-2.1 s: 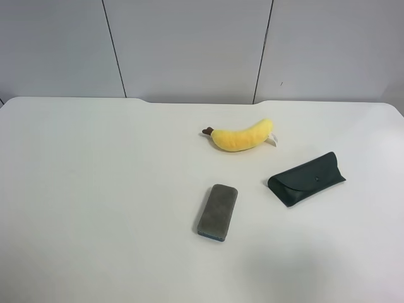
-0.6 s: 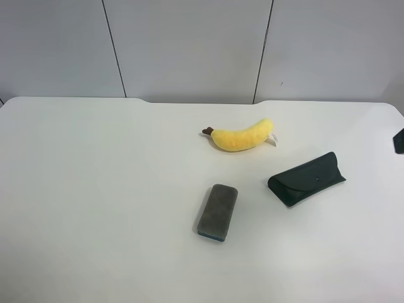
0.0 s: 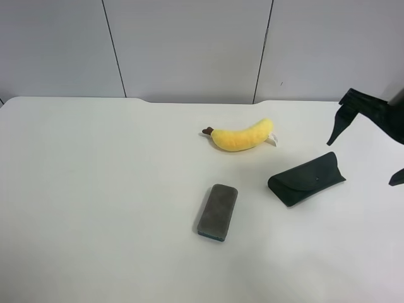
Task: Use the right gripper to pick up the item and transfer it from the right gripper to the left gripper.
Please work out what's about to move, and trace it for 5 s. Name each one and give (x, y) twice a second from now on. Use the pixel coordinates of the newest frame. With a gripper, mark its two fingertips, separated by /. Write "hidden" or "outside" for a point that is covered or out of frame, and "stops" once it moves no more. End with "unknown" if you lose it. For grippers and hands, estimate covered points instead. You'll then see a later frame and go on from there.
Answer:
dark green glasses case: (307, 179) (307, 179) (307, 179) (308, 181) (312, 186) (312, 181) (319, 149) (307, 124) (271, 132) (232, 156) (205, 163)
right gripper: (328, 145)/(389, 184) (298, 154)/(342, 194) (290, 162)/(326, 202) (288, 171)/(322, 209) (297, 181)/(311, 198) (301, 177)/(312, 190) (315, 150)/(329, 158) (309, 132)/(319, 135) (282, 140)/(291, 137) (251, 161)/(261, 153) (229, 169)/(241, 161)

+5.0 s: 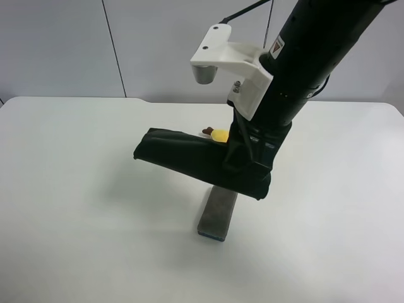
dark green glasses case: (203, 163) (192, 154) (187, 151) (175, 144) (159, 134) (153, 132) (152, 132) (151, 134) (150, 135) stops
left gripper: outside outside (57, 114)/(25, 163) (67, 104)/(40, 158) (82, 88)/(63, 151) (100, 89)/(86, 139) (119, 97)/(110, 126) (125, 101)/(117, 122) (124, 104)/(117, 123) stops
right gripper: (227, 170)/(240, 162) (217, 162)/(230, 154) (213, 158)/(226, 151) (202, 153)/(215, 146) (186, 146)/(200, 140) (182, 144)/(195, 138) (183, 144)/(196, 139) (210, 145)/(226, 124) (251, 146)/(270, 103) (291, 148)/(314, 81) (366, 247)/(384, 162)

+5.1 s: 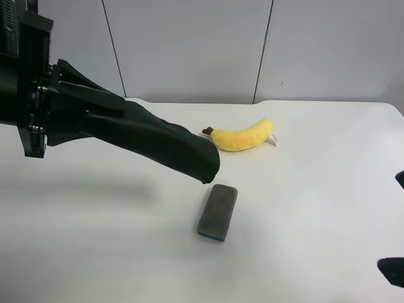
dark green glasses case: (148, 137) (148, 137) (148, 138) (140, 133) (132, 128) (125, 129) (118, 136) (112, 147) (111, 152) (111, 157) (111, 159)
left gripper: (124, 107)/(117, 124) (124, 107)/(117, 124) (123, 107)/(117, 124) (120, 108)/(115, 123) (118, 109)/(112, 122) (113, 113)/(108, 125) (105, 121)/(102, 131) (101, 109)/(78, 140) outside outside outside

